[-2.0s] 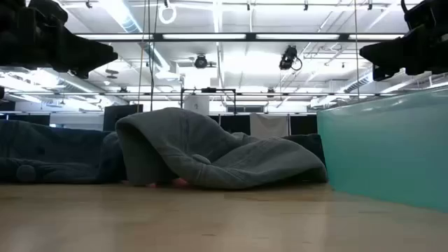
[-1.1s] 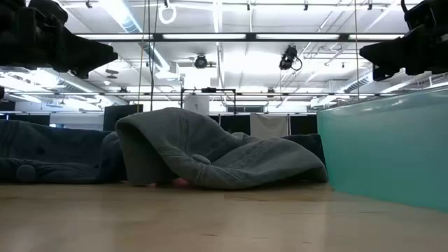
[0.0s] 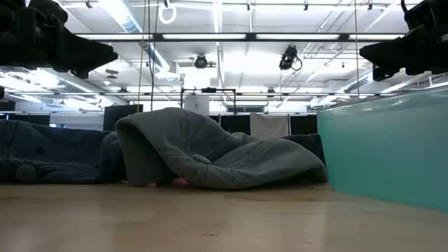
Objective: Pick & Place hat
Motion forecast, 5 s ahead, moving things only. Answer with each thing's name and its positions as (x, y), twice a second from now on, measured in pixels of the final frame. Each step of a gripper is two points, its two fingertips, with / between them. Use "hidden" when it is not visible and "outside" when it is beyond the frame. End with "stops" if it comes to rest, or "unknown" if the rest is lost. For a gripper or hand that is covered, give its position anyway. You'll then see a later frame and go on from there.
robot's left gripper: (118, 57)/(113, 52) (118, 57)/(113, 52) (118, 57)/(113, 52) (118, 57)/(113, 52) (118, 57)/(113, 52) (117, 45)/(113, 37) (117, 42)/(112, 31) outside (117, 47)/(115, 37) (119, 84)/(117, 76) (99, 123)/(98, 116)

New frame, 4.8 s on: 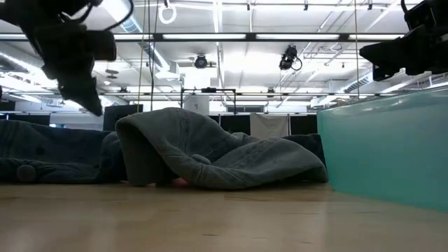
dark blue cap: (59, 153) (61, 153) (62, 153) (111, 112) (153, 104) (160, 124) (161, 130) stops
gray denim cap: (214, 151) (214, 151) (215, 151) (227, 152) (234, 152) stops
robot's left gripper: (103, 115)/(102, 109) (89, 137)/(85, 132) (93, 151)/(89, 152) (142, 88)/(142, 88) (171, 88)/(171, 88) (172, 116)/(172, 116) (170, 115)/(170, 116) (172, 126)/(170, 129) (185, 109)/(182, 115) (205, 87)/(202, 92) (216, 83)/(216, 82)
robot's right gripper: (364, 51)/(361, 52) (364, 51)/(361, 52) (364, 51)/(361, 52) (364, 51)/(361, 52) (364, 51)/(361, 52) (363, 51)/(361, 52) (363, 51)/(361, 52) (363, 51)/(361, 52) (360, 51)/(355, 55) (359, 50)/(352, 57) (357, 55)/(351, 61)

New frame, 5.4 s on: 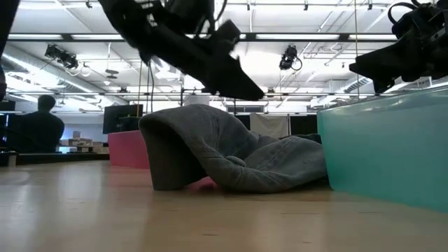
dark navy cap: (286, 154) (286, 154) (286, 154) (286, 154) (260, 132) (227, 105) (198, 89) (182, 120) (178, 124) stops
robot's left gripper: (258, 97)/(262, 96) (260, 138)/(266, 139) (268, 133)/(273, 132) (265, 148)/(270, 149) (271, 138)/(271, 138) (249, 55)/(249, 55) (190, 54)/(190, 54) (165, 105)/(165, 105) (165, 100)/(168, 103) (185, 63)/(188, 66) (188, 63)/(192, 63)
robot's right gripper: (356, 60)/(350, 66) (356, 62)/(350, 68) (356, 62)/(350, 68) (356, 63)/(350, 69) (356, 63)/(350, 69) (356, 63)/(350, 69) (356, 63)/(350, 69) (355, 63)/(350, 69) (354, 64)/(349, 70) (353, 48)/(348, 54) (346, 40)/(340, 47)

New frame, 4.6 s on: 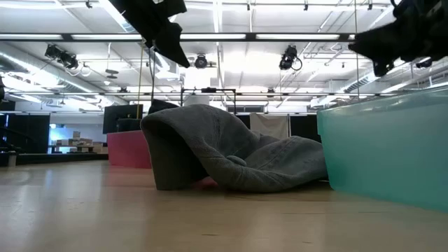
dark gray cap: hidden hidden hidden hidden hidden hidden hidden hidden (349, 90) (403, 44) (435, 71)
robot's left gripper: (184, 63)/(188, 66) (194, 61)/(198, 58) (200, 61)/(201, 56) (202, 62)/(203, 58) (207, 56)/(208, 51) (207, 55)/(208, 52) (207, 55)/(208, 52) (204, 59)/(204, 56) stops
robot's right gripper: (356, 37)/(350, 45) (343, 40)/(336, 48) (340, 61)/(334, 66) (338, 81)/(340, 82) (334, 106)/(339, 107) (360, 139)/(366, 138) (340, 149)/(349, 148) (337, 155)/(337, 155) (339, 62)/(339, 63) outside outside

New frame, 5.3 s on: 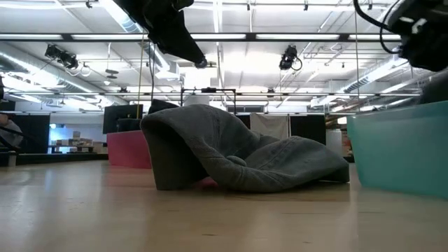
dark gray cap: (440, 102) (433, 105) (426, 109) (426, 110) (426, 112) (427, 110) hidden hidden hidden (438, 34) hidden
teal plastic bin: (401, 150) (401, 150) (401, 150) (401, 150) (401, 150) (408, 150) (420, 148) (424, 147) stops

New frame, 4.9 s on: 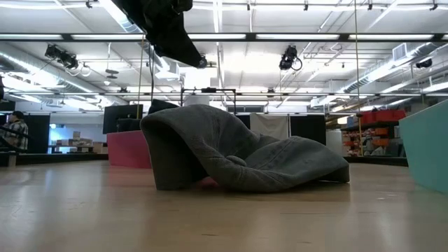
teal plastic bin: (428, 147) (428, 147) (433, 148) (409, 150) (418, 150) stops
robot's right gripper: outside outside outside outside outside outside outside outside (346, 26)/(337, 37) (271, 83)/(268, 91) (261, 162)/(260, 158)

